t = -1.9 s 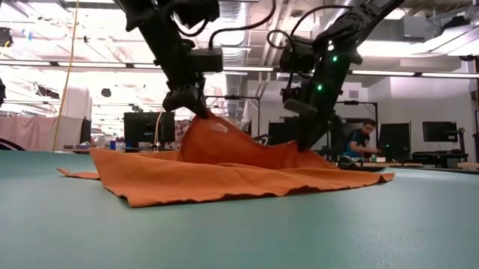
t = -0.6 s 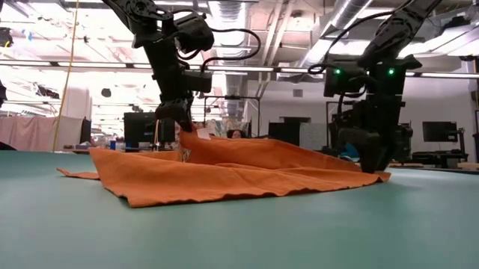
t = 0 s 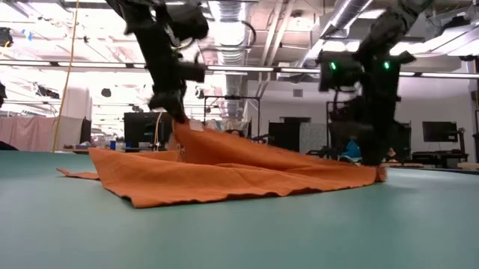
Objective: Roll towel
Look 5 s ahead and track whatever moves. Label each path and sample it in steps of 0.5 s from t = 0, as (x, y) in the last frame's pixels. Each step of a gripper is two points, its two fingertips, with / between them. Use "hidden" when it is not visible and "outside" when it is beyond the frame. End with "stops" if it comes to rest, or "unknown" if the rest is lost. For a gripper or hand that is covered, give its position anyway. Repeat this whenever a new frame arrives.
orange towel: (223, 169) (227, 139) (224, 104) (204, 83) (199, 107) (218, 135) (224, 143) (225, 139) (223, 140) (223, 146) (225, 152)
left gripper: (180, 124)/(185, 122) (156, 58)/(160, 55) (139, 0)/(144, 0) outside outside (125, 69)/(129, 66) (117, 79)/(123, 75) (99, 74)/(104, 70) (75, 80)/(80, 77) (55, 95)/(60, 92) (42, 98)/(49, 95)
right gripper: (369, 167)/(375, 167) (332, 76)/(338, 75) (311, 0)/(317, 0) outside (328, 17)/(334, 16) (321, 69)/(325, 68) (331, 75)/(336, 74) (350, 81)/(355, 80) (356, 96)/(361, 94) (364, 91)/(369, 90) (377, 102)/(383, 100)

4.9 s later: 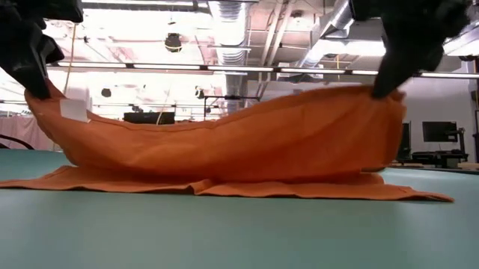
orange towel: (225, 151) (225, 154) (228, 182) (228, 183) (228, 183) (228, 183) (228, 183) (229, 183) (230, 181) (232, 179) (248, 181)
left gripper: (44, 99)/(51, 96) (34, 95)/(41, 92) (21, 95)/(29, 91) (81, 98)/(90, 94) (122, 111)/(131, 107) (128, 131)/(136, 128) (119, 152)/(126, 149) (121, 164)/(126, 162) (167, 142)/(171, 140) (213, 120)/(216, 117) (167, 161)/(171, 158)
right gripper: (374, 99)/(381, 97) (386, 114)/(393, 113) (400, 109)/(407, 112) (355, 125)/(360, 127) (335, 139)/(339, 140) (330, 149)/(335, 150) (326, 156)/(332, 157) (322, 161)/(328, 163) (322, 161)/(328, 163) (322, 161)/(328, 163) (362, 167)/(370, 168)

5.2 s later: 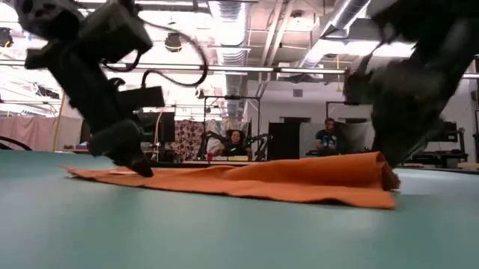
orange towel: (254, 182) (258, 183) (247, 180) (251, 182) (254, 183) (258, 185) (260, 185) (265, 186) (269, 187) stops
left gripper: (148, 178)/(153, 175) (168, 175)/(173, 172) (198, 146)/(203, 142) (178, 147)/(183, 144) (157, 149)/(163, 145) (137, 151)/(143, 147) (172, 143)/(179, 138) (165, 187)/(173, 181) (158, 179)/(167, 171) (155, 169)/(165, 160) (163, 152)/(171, 145)
right gripper: (379, 169)/(387, 170) (293, 97)/(297, 103) (292, 145)/(299, 148) (301, 156)/(308, 158) (309, 167)/(318, 168) (318, 178)/(328, 179) (352, 140)/(358, 145) (371, 187)/(379, 191) (382, 178)/(390, 183) (395, 168)/(403, 175) (412, 181)/(423, 190)

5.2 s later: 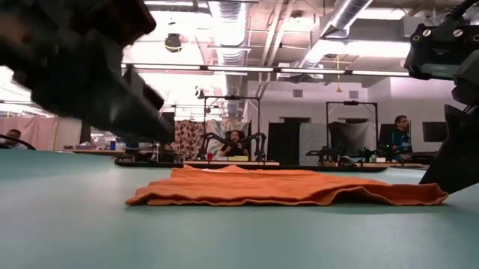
orange towel: (273, 187) (257, 190) (241, 192) (233, 192) (228, 192) (228, 192) (228, 192) (224, 191) stops
left gripper: (165, 145)/(174, 138) (117, 175)/(127, 168) (74, 199)/(86, 192) (59, 199)/(71, 192) (51, 200)/(63, 193) (51, 200)/(63, 193) (51, 195)/(62, 189) (52, 175)/(64, 168) (52, 145)/(64, 138) (82, 150)/(97, 139) (114, 187)/(127, 176)
right gripper: (418, 187)/(431, 196) (423, 193)/(436, 205) (417, 180)/(430, 193) (383, 131)/(425, 152) (372, 152)/(452, 188) (363, 169)/(431, 208) (361, 176)/(417, 215) (365, 171)/(397, 200) (371, 166)/(380, 188) (367, 164)/(375, 186) (387, 179)/(396, 202)

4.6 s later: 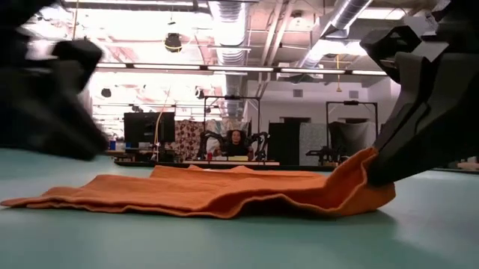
orange towel: (220, 191) (222, 192) (220, 188) (219, 184) (217, 179) (231, 186) (231, 187) (231, 186) (231, 185) (220, 180) (210, 178)
left gripper: (91, 161)/(107, 148) (120, 194)/(132, 183) (95, 189)/(108, 179) (71, 184)/(85, 176) (46, 179)/(61, 172) (70, 158)/(84, 151) (70, 144)/(84, 139) (86, 182)/(103, 173) (101, 181)/(117, 172) (85, 128)/(97, 121) (79, 99)/(88, 93)
right gripper: (366, 163)/(373, 185) (392, 183)/(402, 206) (383, 181)/(392, 197) (373, 179)/(382, 187) (364, 177)/(373, 178) (371, 186)/(385, 187) (366, 187)/(381, 188) (366, 188)/(382, 188) (363, 188)/(380, 188) (355, 186)/(373, 187) (346, 185)/(364, 186)

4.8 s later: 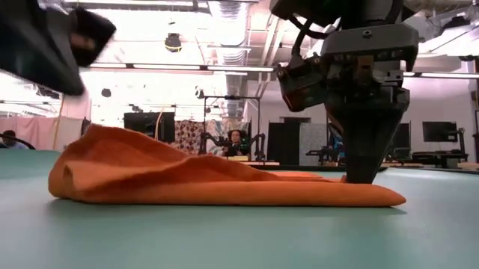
orange towel: (213, 178) (205, 178) (197, 177) (191, 177) (189, 178) (188, 179) (190, 182) (198, 186) (205, 187) stops
left gripper: (76, 96)/(85, 90) (84, 104)/(94, 96) (92, 112)/(103, 102) (92, 109)/(103, 99) (59, 66)/(71, 60) (56, 88)/(68, 82) (87, 164)/(100, 154) (91, 180)/(103, 172) (86, 190)/(98, 185) stops
right gripper: (350, 185)/(368, 186) (341, 185)/(359, 186) (332, 184)/(349, 185) (325, 184)/(341, 185) (324, 184)/(341, 185) (323, 184)/(339, 185) (321, 184)/(337, 185) (328, 185)/(344, 186) (349, 186)/(364, 187) (342, 137)/(352, 142) (333, 98)/(341, 106)

